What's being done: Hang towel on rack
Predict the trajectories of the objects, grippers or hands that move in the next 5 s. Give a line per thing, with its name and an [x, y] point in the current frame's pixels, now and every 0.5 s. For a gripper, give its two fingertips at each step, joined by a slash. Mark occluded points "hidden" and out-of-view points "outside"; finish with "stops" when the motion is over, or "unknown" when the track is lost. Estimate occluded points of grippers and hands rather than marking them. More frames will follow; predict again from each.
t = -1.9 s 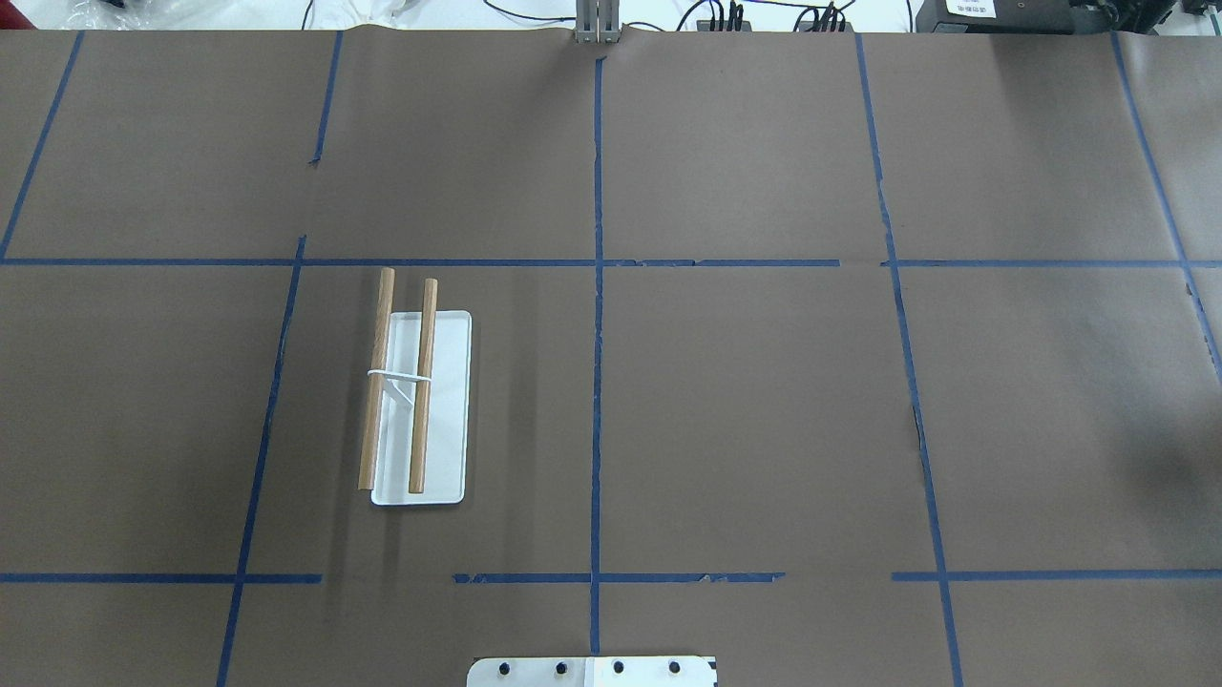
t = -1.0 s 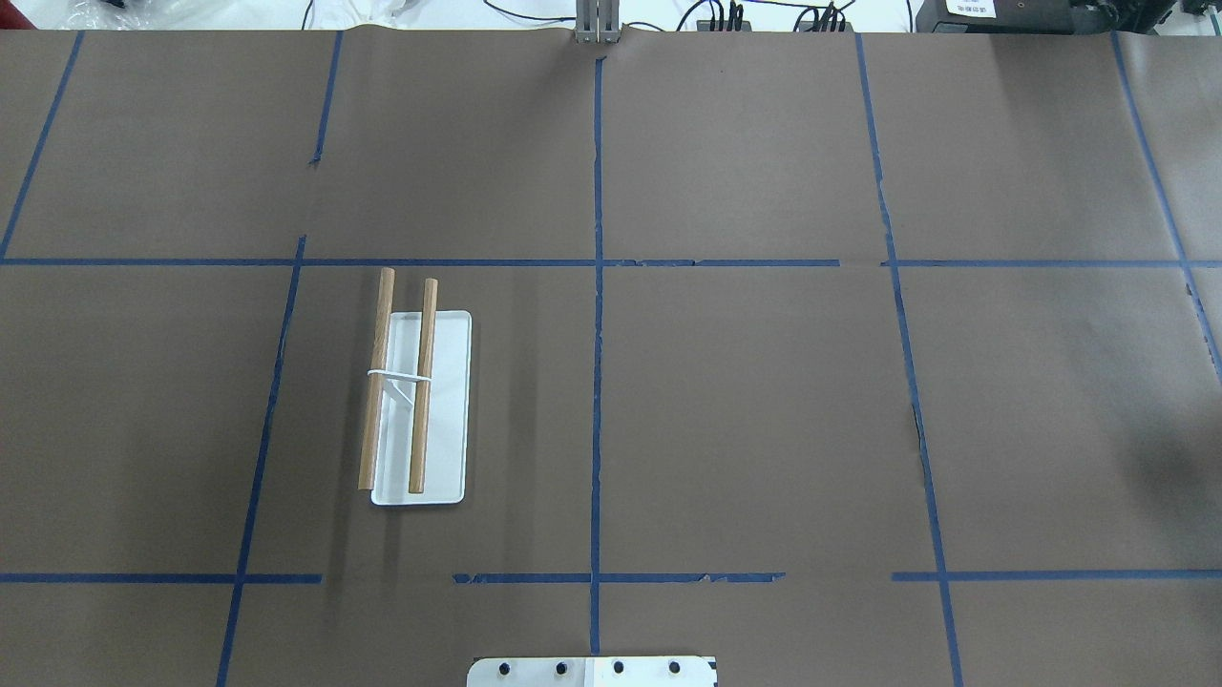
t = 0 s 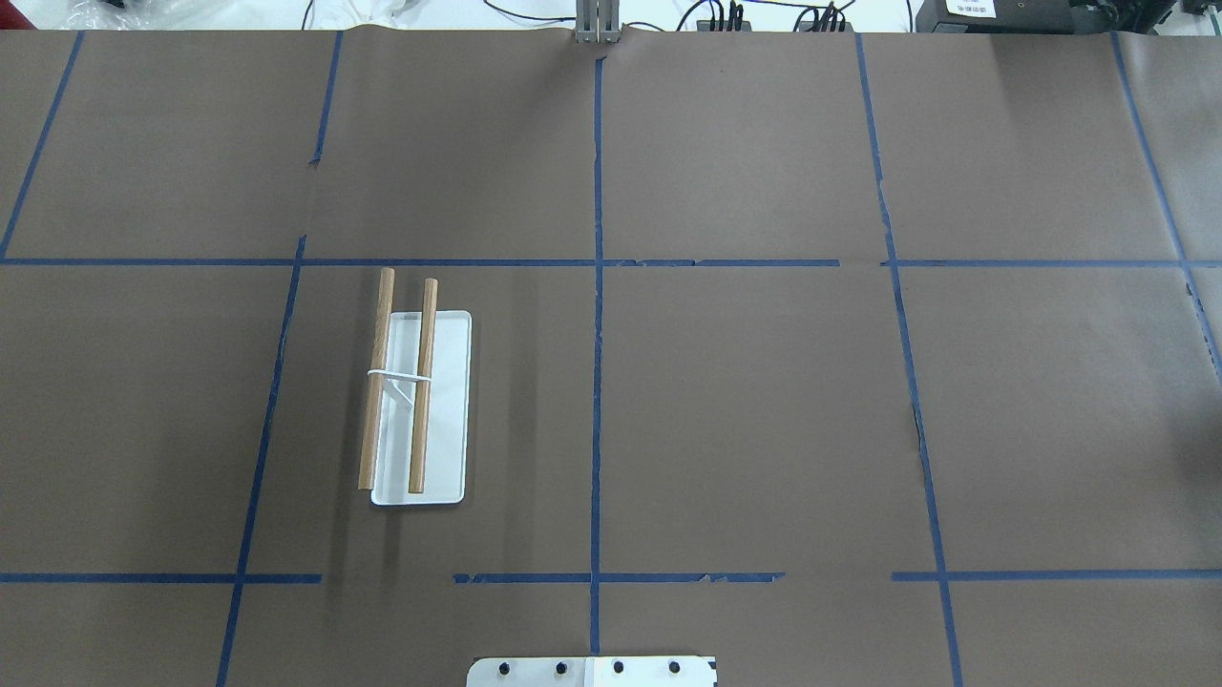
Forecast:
purple towel: hidden hidden hidden hidden hidden hidden [1208, 308] [1119, 304] [956, 290] [811, 311] [708, 338]
robot's left gripper: outside outside outside outside outside outside outside/[17, 192] [91, 212]/[174, 184] [231, 238]/[311, 191] [342, 250]/[416, 180] [438, 271]/[505, 190]
robot's right gripper: outside outside outside outside outside outside outside [1198, 262]/[1200, 263] [1009, 240]/[1010, 241] [830, 264]/[832, 265] [733, 295]/[735, 295]

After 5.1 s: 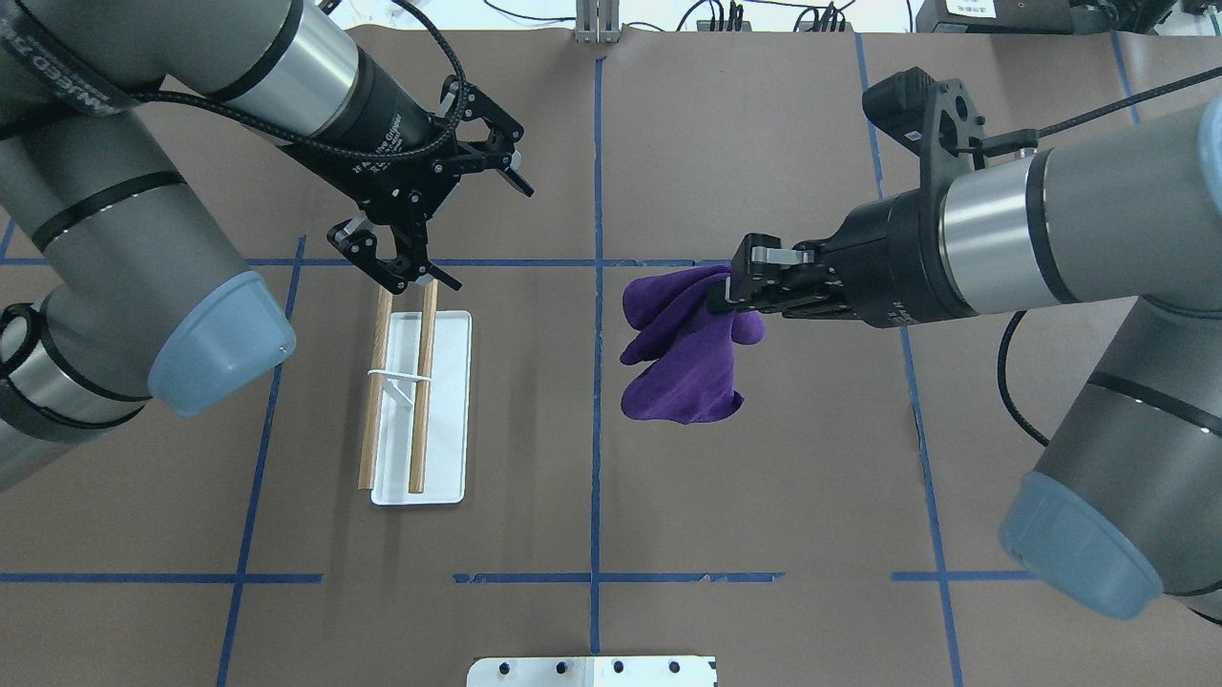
purple towel: [685, 343] [658, 350] [639, 356] [631, 359] [631, 359] [627, 359] [628, 359] [624, 360] [574, 375] [516, 410] [481, 406]
robot's left gripper: [458, 280]/[524, 197] [530, 309]/[593, 225] [566, 317]/[629, 234] [587, 327]/[641, 257] [615, 307]/[627, 292] [619, 302]/[621, 300] [618, 304]/[620, 302] [610, 311]/[611, 310] [561, 322]/[562, 321] [492, 358]/[493, 356] [448, 360]/[449, 358]
robot's right gripper: [713, 300]/[715, 301] [677, 308]/[679, 309] [653, 312]/[655, 312] [640, 314]/[642, 315] [637, 314]/[639, 314] [632, 310]/[644, 313] [617, 299]/[686, 316] [682, 280]/[761, 304] [734, 261]/[810, 287] [762, 246]/[837, 274] [790, 240]/[864, 265]

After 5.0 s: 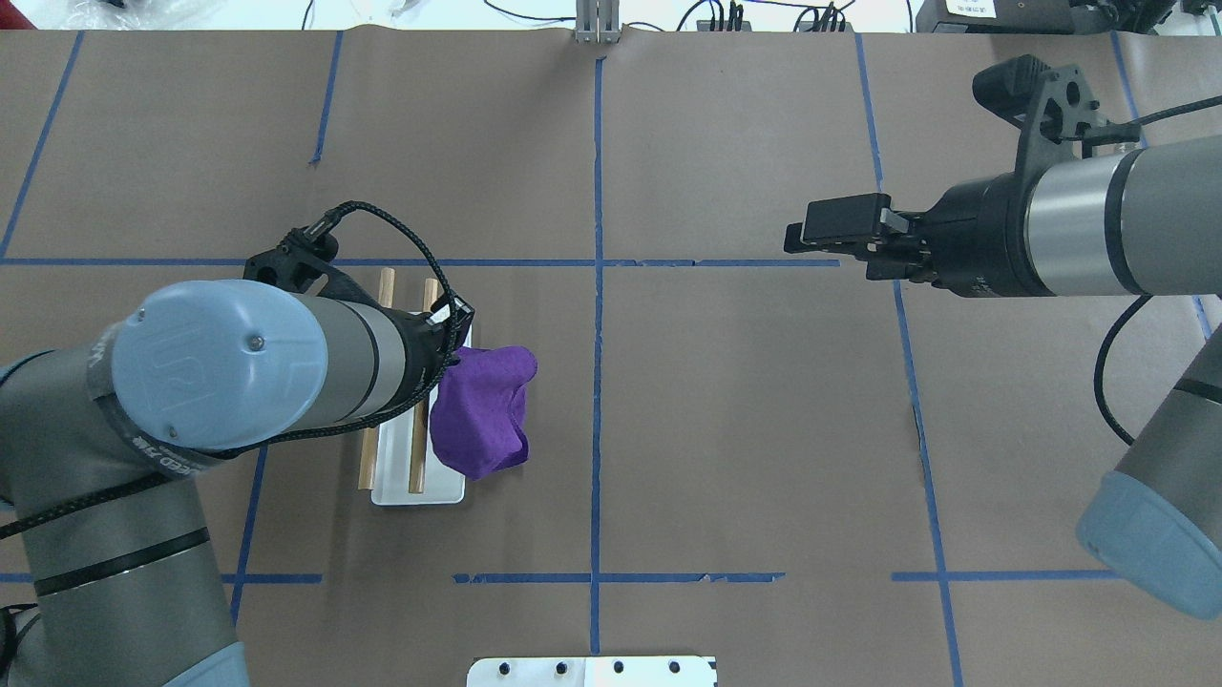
purple towel: [481, 406] [455, 397] [430, 388] [410, 379] [402, 375] stops
robot's left gripper: [448, 360]/[449, 358] [388, 356]/[389, 355] [348, 350]/[349, 348] [317, 338]/[319, 336] [302, 346]/[304, 345] [298, 353]/[299, 351] [297, 358]/[298, 357] [293, 370]/[306, 358] [254, 382]/[318, 334] [98, 247]/[191, 209] outside/[5, 135]
robot's right gripper: [790, 240]/[864, 265] [805, 239]/[879, 262] [807, 239]/[882, 262] [807, 238]/[882, 261] [807, 237]/[882, 261] [809, 235]/[883, 258] [811, 232]/[886, 256] [814, 229]/[889, 253] [823, 222]/[897, 248] [902, 199]/[981, 218] [1023, 188]/[1112, 183]

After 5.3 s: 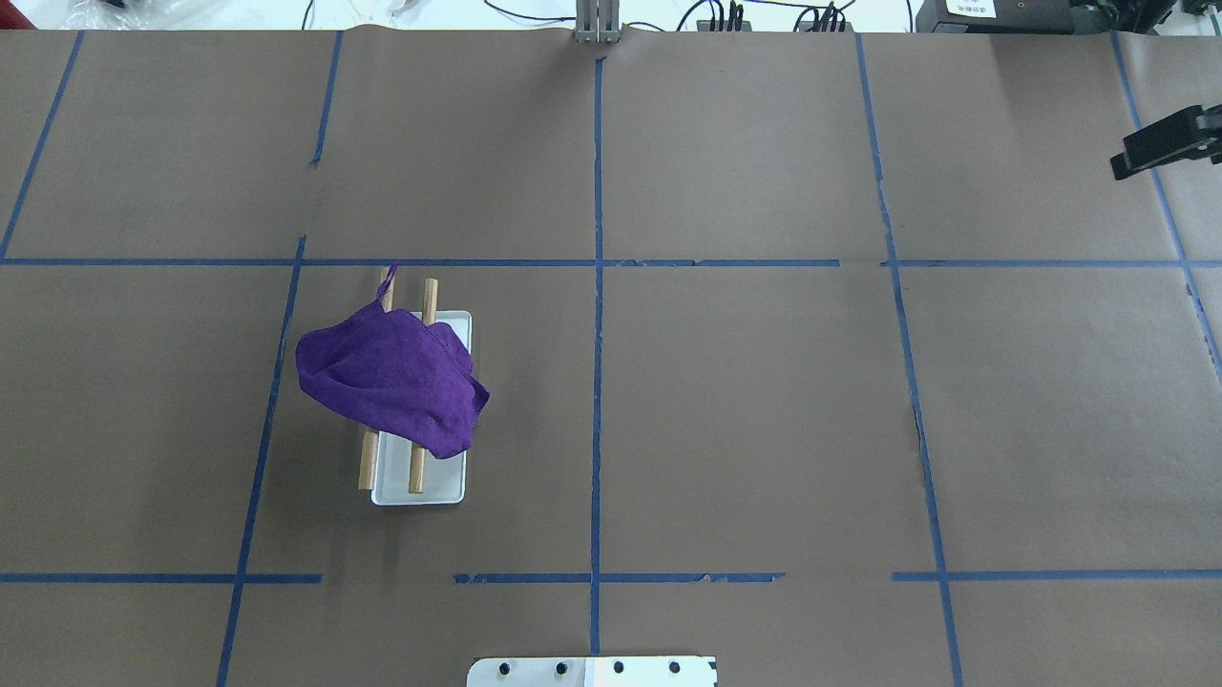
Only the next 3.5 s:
robot's right gripper: [1117, 171]/[1206, 156] outside outside outside stops

